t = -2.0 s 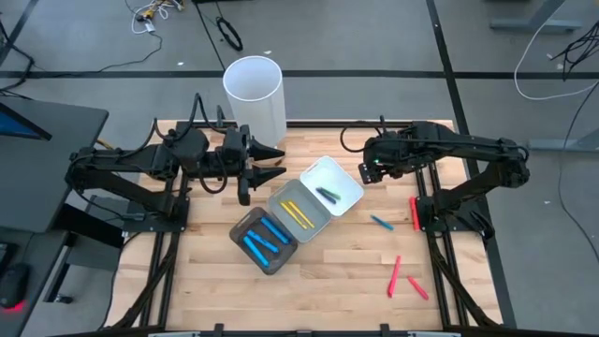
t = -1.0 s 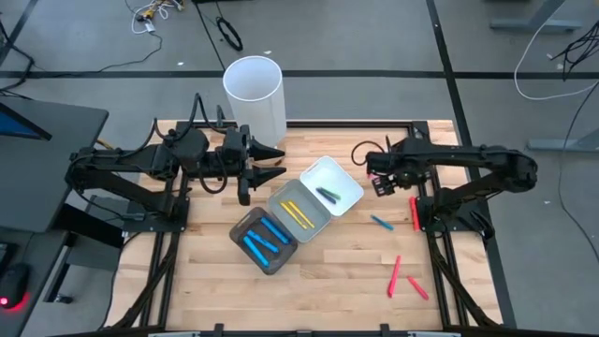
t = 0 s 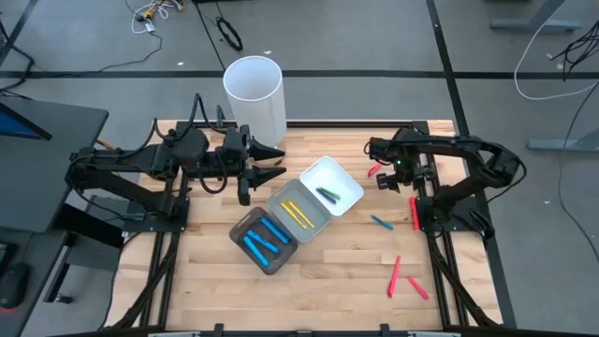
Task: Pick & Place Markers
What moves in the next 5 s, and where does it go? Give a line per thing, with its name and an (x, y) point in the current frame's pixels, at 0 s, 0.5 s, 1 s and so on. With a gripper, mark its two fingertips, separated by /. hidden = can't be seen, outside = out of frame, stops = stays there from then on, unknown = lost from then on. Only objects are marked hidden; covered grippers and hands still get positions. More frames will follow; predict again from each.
red marker: (414, 213) (414, 213) (414, 213) (414, 213) (411, 219) (408, 228) (406, 231) stops
robot's right gripper: (401, 193)/(414, 191) (407, 197)/(420, 193) (403, 195)/(415, 192) (404, 201)/(417, 198) (398, 206)/(410, 204) (400, 210)/(412, 207) (398, 215)/(410, 211) (393, 216)/(405, 213) (387, 214)/(398, 211) (387, 223)/(399, 220) (393, 229)/(404, 226)

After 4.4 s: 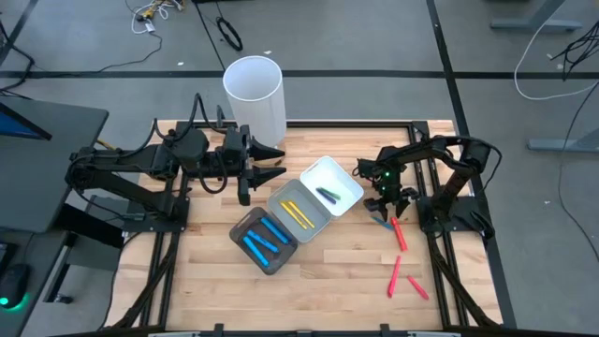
red marker: (399, 233) (402, 233) (401, 233) (403, 227) (397, 209) (378, 191) (344, 193) (334, 190) (315, 176) (308, 167) (307, 167)
robot's left gripper: (285, 154)/(286, 169) (285, 154)/(286, 169) (285, 154)/(286, 169) (285, 154)/(286, 169) (285, 154)/(286, 169) (285, 154)/(286, 169) (285, 154)/(286, 169) (285, 153)/(286, 168) (285, 156)/(286, 170) (295, 167)/(296, 181) (312, 170)/(313, 189)
robot's right gripper: (386, 222)/(398, 219) (393, 229)/(404, 226) (397, 227)/(399, 227) (399, 220)/(401, 220) (392, 201)/(394, 201) (374, 185)/(375, 184) (343, 187)/(344, 185) (335, 183)/(335, 181) (315, 171)/(315, 169) (307, 162)/(307, 159) (308, 163)/(308, 160)

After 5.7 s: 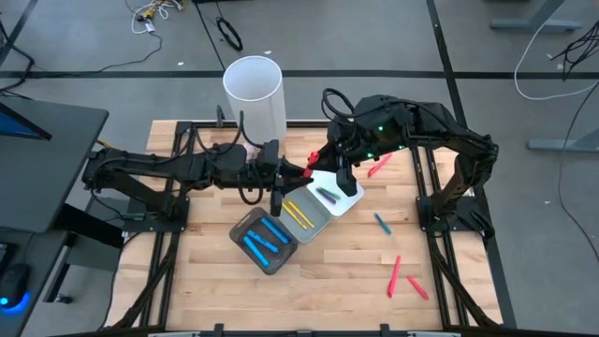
red marker: (309, 168) (289, 165) (270, 174) (253, 186) (251, 205) (257, 220) (262, 235) (264, 244) (265, 248) (263, 250) (260, 251)
robot's left gripper: (312, 173)/(313, 178) (296, 167)/(296, 172) (267, 174)/(267, 180) (246, 184)/(245, 190) (243, 193)/(240, 198) (252, 208)/(249, 213) (258, 229)/(255, 233) (260, 237)/(257, 241) (264, 244)/(261, 247) (264, 234)/(255, 244) (271, 215)/(264, 230)
robot's right gripper: (310, 167)/(310, 162) (323, 163)/(323, 154) (335, 158)/(335, 148) (336, 158)/(335, 148) (336, 158)/(335, 148) (336, 158)/(335, 148) (336, 158)/(335, 148) (336, 158)/(335, 148) (337, 160)/(336, 150) (339, 161)/(338, 152) (343, 164)/(342, 155)

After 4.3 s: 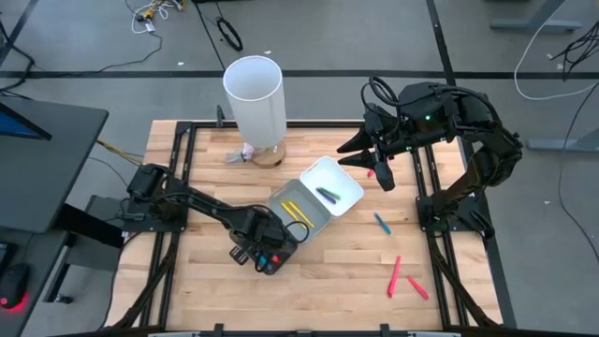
robot's left gripper: (262, 240)/(258, 245) (267, 221)/(258, 235) (274, 196)/(272, 212) (234, 155)/(233, 173) (199, 145)/(201, 161) (214, 176)/(213, 190) (230, 187)/(230, 200) stops
robot's right gripper: (339, 161)/(338, 152) (340, 162)/(339, 153) (346, 167)/(345, 158) (346, 168)/(345, 159) (341, 164)/(340, 155) (341, 164)/(340, 155) (342, 165)/(342, 157) (352, 161)/(355, 154) (352, 167)/(357, 163) (366, 180)/(372, 175) (374, 159)/(382, 156)

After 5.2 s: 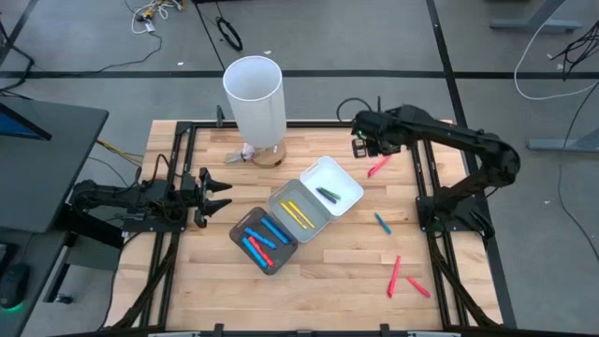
pink pen: (379, 166) (379, 166) (379, 166) (379, 166) (379, 166) (380, 166) (383, 166) (387, 157) (393, 142) (390, 141) (371, 154)
robot's right gripper: (374, 150)/(382, 148) (382, 138)/(390, 140) (384, 145)/(390, 149) (378, 161)/(384, 165) (377, 162)/(383, 166) (380, 165)/(381, 166) (384, 167)/(384, 168) (387, 156)/(388, 156) (391, 135)/(391, 135) (391, 134)/(391, 134) (373, 155)/(373, 154)

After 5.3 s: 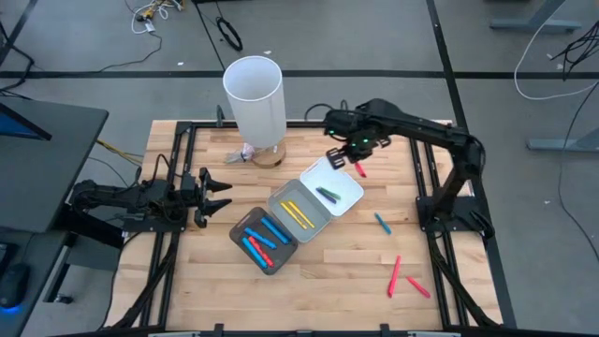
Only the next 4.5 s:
pink pen: (355, 163) (330, 174) (315, 192) (313, 196) (310, 200) (307, 207) (309, 215) (309, 215) (309, 212) (310, 210)
robot's right gripper: (353, 158)/(354, 158) (327, 170)/(327, 170) (312, 187)/(312, 187) (310, 190)/(310, 190) (305, 197)/(305, 197) (304, 203)/(305, 202) (306, 211)/(306, 211) (300, 214)/(303, 211) (293, 215)/(300, 203) (289, 202)/(297, 191)

